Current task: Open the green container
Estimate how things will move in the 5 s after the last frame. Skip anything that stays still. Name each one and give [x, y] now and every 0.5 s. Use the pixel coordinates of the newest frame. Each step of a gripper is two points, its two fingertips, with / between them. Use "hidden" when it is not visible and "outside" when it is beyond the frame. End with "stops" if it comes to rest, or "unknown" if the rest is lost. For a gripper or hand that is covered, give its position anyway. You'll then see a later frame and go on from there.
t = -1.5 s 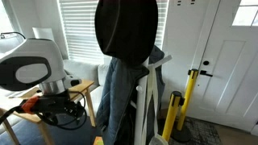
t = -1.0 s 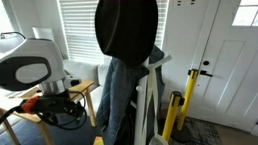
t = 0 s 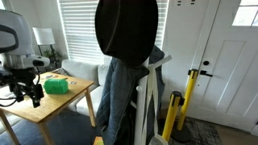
gripper: [39, 107]/[24, 102] [21, 95]/[16, 87] [17, 88]/[18, 80] [18, 87]/[19, 78] [23, 80]/[28, 71] [33, 80]/[40, 73] [39, 80]/[46, 73] [49, 81]/[55, 74] [52, 83]/[59, 77] [53, 85]/[58, 79] [53, 86]/[57, 80]

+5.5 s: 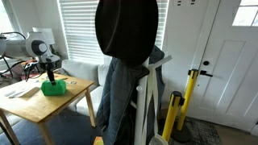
green plastic container with hinged lid: [54, 87] [53, 90] [54, 92] stops
gripper: [55, 85]/[54, 81] [59, 86]/[53, 83] [62, 86]/[52, 86] [63, 86]/[51, 87] [51, 86]/[42, 84] [47, 86]/[40, 83] [52, 87]/[44, 84] [59, 86]/[51, 84] [62, 87]/[53, 85] stops

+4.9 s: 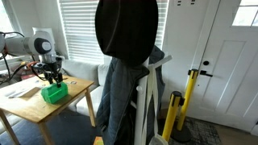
green plastic container with hinged lid: [54, 93] [54, 91] [48, 94] [45, 93] [44, 91] [43, 90] [44, 87] [45, 86] [43, 87] [41, 89] [40, 89]
gripper: [60, 88]/[54, 87] [59, 84]/[53, 85] [49, 85]/[46, 88] [40, 85]/[40, 89] [41, 83]/[42, 87] [39, 81]/[41, 86] [39, 78]/[41, 83] [40, 76]/[42, 82] [38, 79]/[38, 85] [38, 78]/[38, 84] [37, 80]/[38, 85]

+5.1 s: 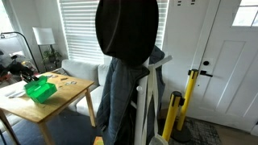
green plastic container with hinged lid: [40, 89] [41, 89] [41, 89] [43, 81] [46, 79] [48, 78] [51, 77] [51, 81] [51, 84] [51, 85] [51, 87]
gripper: [37, 80]/[38, 85] [37, 80]/[39, 85] [38, 80]/[39, 84] [37, 71]/[40, 78] [40, 67]/[43, 75] [44, 65]/[46, 73] [45, 65]/[46, 74] [46, 69]/[47, 78] [46, 73]/[47, 81] [47, 74]/[47, 82] [45, 73]/[46, 83]

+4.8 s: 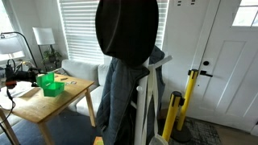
gripper: [46, 74]/[47, 82] [45, 73]/[46, 84] [45, 72]/[46, 84] [46, 67]/[44, 78] [52, 62]/[45, 72] [52, 70]/[41, 76] [52, 79]/[38, 82] [49, 82]/[34, 83] [49, 82]/[34, 84] [56, 83]/[43, 84] [59, 84]/[46, 84]

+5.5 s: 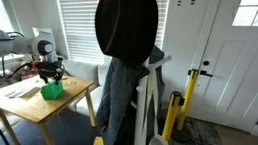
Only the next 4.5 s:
green plastic container with hinged lid: [52, 89] [56, 88] [58, 86] [60, 85] [62, 84] [65, 84] stops
gripper: [58, 85]/[48, 84] [60, 83]/[52, 83] [62, 78]/[55, 81] [59, 76]/[55, 81] [59, 74]/[57, 80] [62, 74]/[60, 80] stops

